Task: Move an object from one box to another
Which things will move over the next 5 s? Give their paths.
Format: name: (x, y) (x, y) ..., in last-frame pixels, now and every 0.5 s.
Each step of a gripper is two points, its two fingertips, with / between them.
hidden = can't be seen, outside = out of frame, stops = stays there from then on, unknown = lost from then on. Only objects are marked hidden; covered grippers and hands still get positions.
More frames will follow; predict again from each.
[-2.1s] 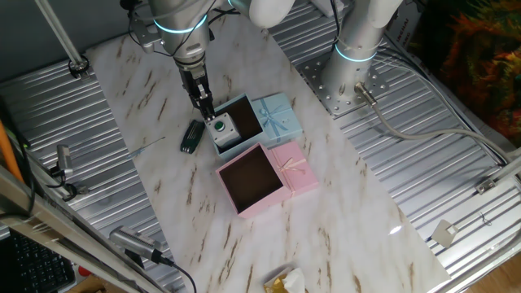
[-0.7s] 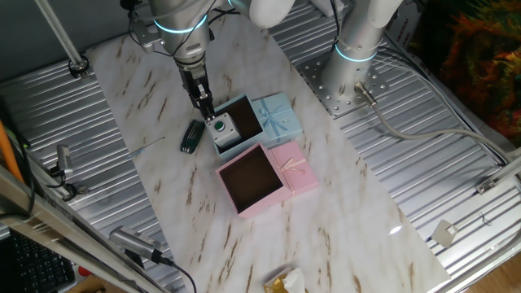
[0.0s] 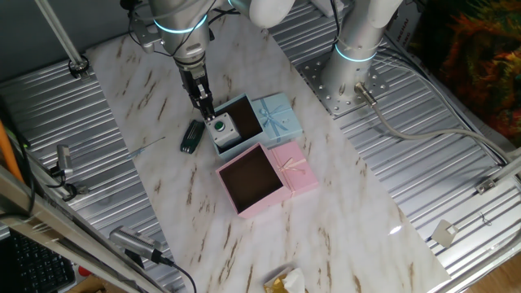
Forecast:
gripper: (209, 121)/(194, 95) (209, 121)/(194, 94) (207, 118)/(198, 100) (203, 111)/(202, 109) (204, 109)/(204, 109) (203, 109)/(203, 109) (203, 110)/(203, 110) (206, 108)/(206, 108) (216, 107)/(216, 107) (222, 112)/(222, 112) (224, 113)/(224, 113)

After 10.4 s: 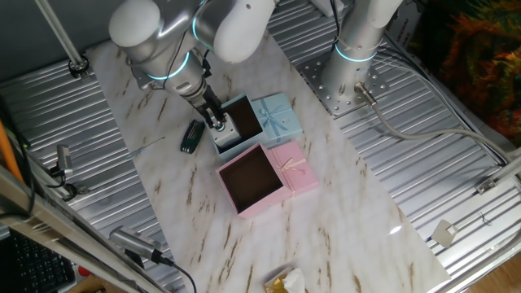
gripper: (224, 122)/(224, 122) (227, 126)/(222, 116) (229, 131)/(219, 108) (228, 137)/(217, 110) (230, 136)/(218, 110) (229, 136)/(220, 114) (229, 138)/(218, 112) stops

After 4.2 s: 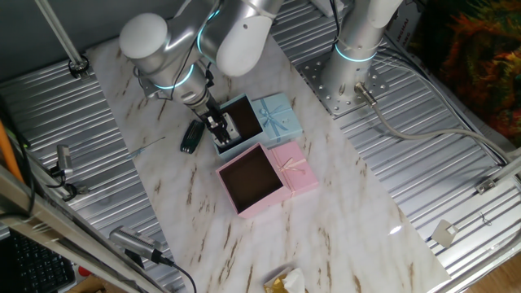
white switch box with green button: (222, 131) (222, 131) (222, 131) (222, 131) (222, 131) (224, 131) (226, 131) (228, 128) (228, 124) stops
gripper: (229, 141)/(218, 115) (229, 141)/(218, 115) (229, 140)/(220, 118) (229, 140)/(220, 119) (228, 139)/(221, 120) (229, 139)/(222, 119) (232, 139)/(224, 119) (234, 136)/(226, 116) (233, 131)/(225, 111) (232, 127)/(224, 106) (232, 128)/(224, 107)

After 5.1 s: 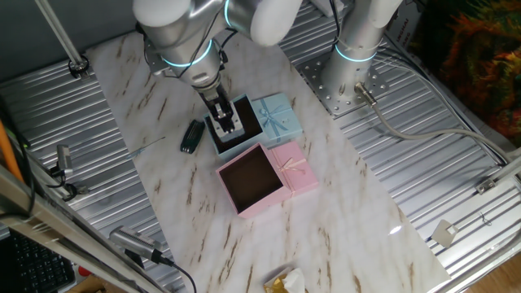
white switch box with green button: (226, 123) (224, 128) (225, 128) (225, 128) (225, 128) (227, 131) (229, 136) (232, 140) (235, 146) (239, 155) (241, 162)
gripper: (231, 130)/(223, 108) (231, 133)/(222, 111) (232, 133)/(222, 112) (233, 133)/(223, 111) (234, 132)/(221, 113) (235, 131)/(221, 112) (235, 135)/(223, 114) (240, 142)/(229, 121) (242, 151)/(231, 129) (246, 160)/(234, 137) (249, 167)/(238, 144)

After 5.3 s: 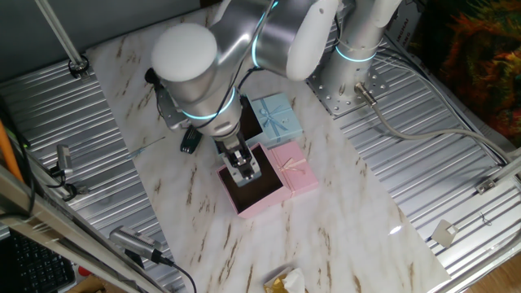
white switch box with green button: (243, 167) (244, 170) (245, 173) (245, 177) (244, 179) (243, 180) (243, 181) stops
gripper: (250, 172)/(238, 148) (251, 177)/(239, 153) (252, 179)/(240, 156) (252, 183)/(241, 160) (251, 185)/(240, 162) (250, 186)/(239, 164) (249, 188)/(238, 165) (248, 192)/(238, 168) stops

